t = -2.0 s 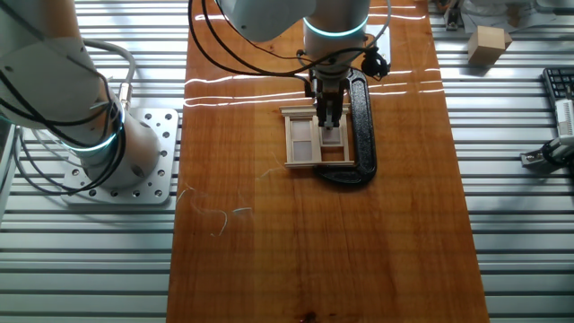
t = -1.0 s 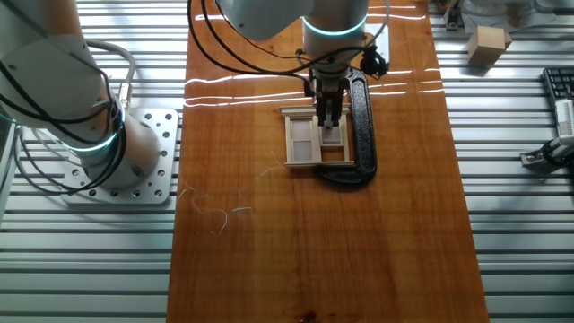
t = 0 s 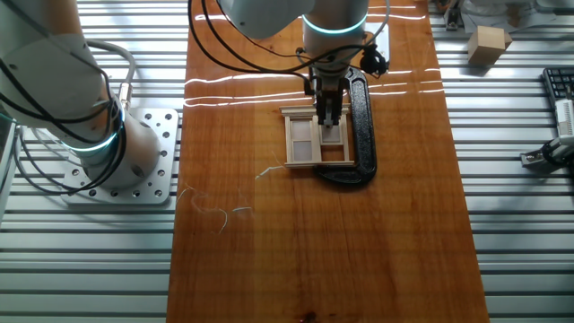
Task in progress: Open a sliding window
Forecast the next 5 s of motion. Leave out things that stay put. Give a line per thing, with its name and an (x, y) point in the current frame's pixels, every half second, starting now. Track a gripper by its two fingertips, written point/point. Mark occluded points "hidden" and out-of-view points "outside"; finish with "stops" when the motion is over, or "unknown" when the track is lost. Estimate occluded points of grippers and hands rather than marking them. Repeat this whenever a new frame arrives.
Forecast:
gripper: (326, 125)/(326, 125) (326, 124)/(326, 124) (326, 124)/(326, 124) (326, 123)/(326, 123) (325, 122)/(325, 122) (325, 121)/(325, 121) (325, 120)/(325, 120) (325, 121)/(325, 121) (326, 122)/(326, 122) (328, 120)/(328, 120) (341, 123)/(341, 123)

